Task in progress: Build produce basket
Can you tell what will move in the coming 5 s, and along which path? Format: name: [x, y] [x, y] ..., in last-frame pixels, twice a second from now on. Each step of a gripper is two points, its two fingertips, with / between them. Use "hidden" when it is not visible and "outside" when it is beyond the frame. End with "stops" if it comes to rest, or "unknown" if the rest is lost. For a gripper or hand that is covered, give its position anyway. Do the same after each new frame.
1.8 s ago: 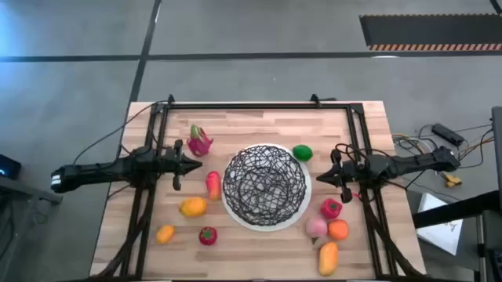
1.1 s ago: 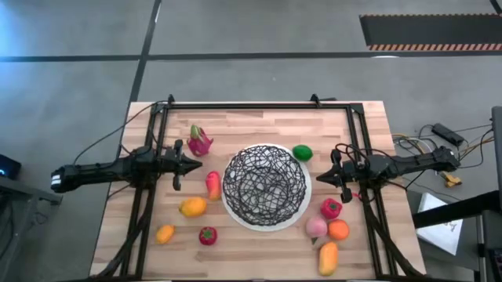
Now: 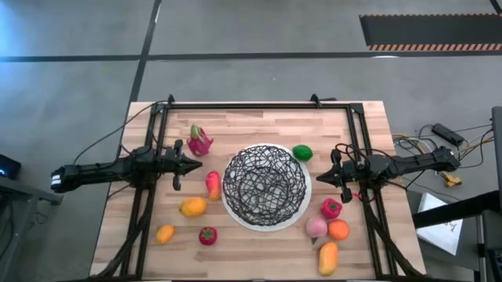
pink dragon fruit: [199, 143] [199, 143] [199, 143] [199, 143] [199, 143] [200, 143] [210, 142] [238, 154] [264, 177] [269, 179] [259, 180]
robot's left gripper: [202, 165]/[202, 165] [202, 165]/[202, 165] [196, 148]/[196, 148] [202, 131]/[203, 135] [193, 119]/[204, 127] [192, 122]/[204, 127] [203, 123]/[204, 123] [239, 148]/[239, 149] [271, 166]/[271, 166] [276, 163]/[277, 170] [263, 151]/[265, 164]

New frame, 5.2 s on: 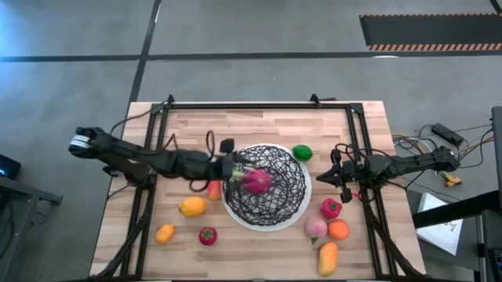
green lime: [303, 153] [303, 153] [303, 153] [303, 153] [303, 153] [302, 152] hidden hidden [285, 162] [271, 176] [270, 181]
robot's left gripper: [256, 164]/[256, 179] [236, 204]/[236, 218] [233, 213]/[234, 226] stops
robot's right gripper: [315, 180]/[315, 180] [315, 180]/[315, 180] [315, 174]/[315, 174] [318, 154]/[319, 153] [306, 158]/[310, 148] [300, 157]/[302, 142] [296, 157]/[298, 144] [306, 134]/[314, 123] [275, 170]/[281, 159] [265, 181]/[271, 168] [263, 174]/[269, 160]

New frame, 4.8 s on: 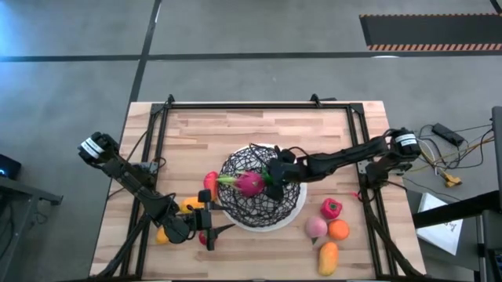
green lime: [268, 177] [272, 186] [273, 187] [275, 187] [275, 187] [275, 187] [275, 187] [276, 179] stops
red bell pepper: [331, 208] [331, 208] [331, 208] [331, 208] [329, 205] [325, 201] [286, 198] [274, 197] stops
robot's right gripper: [262, 181]/[268, 166] [267, 179]/[272, 163] [314, 211]/[321, 195] [334, 209]/[340, 201] [334, 207]/[338, 202] [330, 203]/[331, 202] [289, 194]/[289, 194] [275, 197]/[275, 196] [274, 189]/[274, 188] [274, 191]/[276, 182] [299, 225]/[300, 217]

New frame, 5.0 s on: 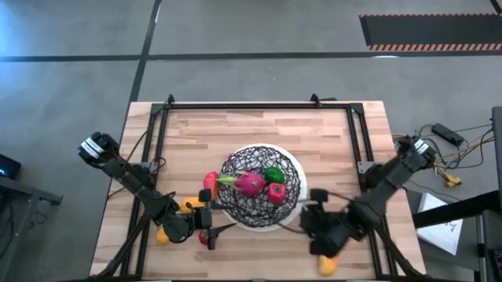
pink peach: hidden hidden hidden [317, 230] [295, 222] [274, 213] [260, 208] [255, 207] stops
robot's right gripper: [299, 225]/[300, 217] [316, 235]/[317, 223] [319, 239]/[316, 219] [319, 235]/[316, 221] [305, 236]/[303, 221] [262, 211]/[261, 199] [260, 210]/[259, 199] [258, 201]/[257, 186] [268, 216]/[267, 196] [302, 265]/[298, 244] [337, 245]/[343, 228]

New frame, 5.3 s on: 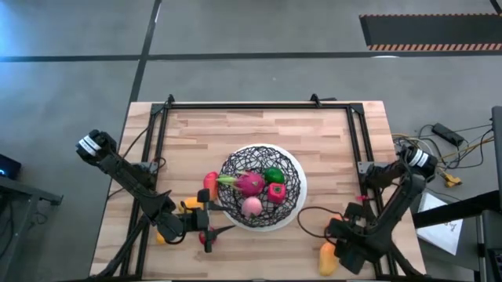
round orange: [338, 230] hidden hidden [299, 216] hidden [264, 197] [267, 201] [271, 203] stops
robot's right gripper: [339, 238]/[344, 220] [338, 234]/[339, 215] [335, 240]/[335, 224] [285, 218]/[286, 200] [265, 197]/[265, 182] [264, 208]/[263, 192] [265, 206]/[265, 189] [274, 209]/[272, 193] [275, 212]/[271, 194] [276, 208]/[271, 189] [285, 236]/[281, 213]

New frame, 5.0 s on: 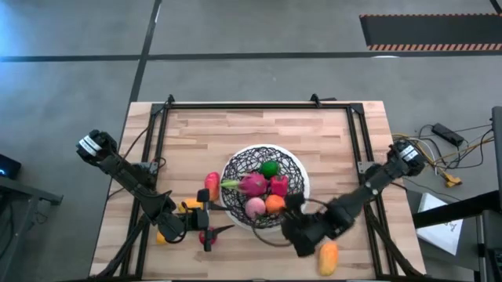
long yellow-orange mango: [328, 259] [328, 259] [328, 259] [315, 248] [302, 238] [289, 227] [270, 184] [258, 159] stops
robot's left gripper: [234, 210]/[235, 224] [234, 210]/[235, 223] [236, 205]/[237, 219] [235, 206]/[237, 219] [236, 206]/[237, 219] [236, 206]/[237, 220] [236, 206]/[237, 220] [236, 206]/[237, 220] [236, 207]/[237, 220] [235, 208]/[236, 222] [228, 223]/[227, 237]
robot's right gripper: [285, 236]/[281, 213] [323, 276]/[321, 252] [334, 277]/[321, 258] [332, 266]/[319, 252] [323, 260]/[314, 248] [283, 233]/[277, 219] [263, 176]/[262, 161] [257, 167]/[257, 150] [255, 179]/[256, 161] [276, 226]/[280, 207] [293, 235]/[299, 216]

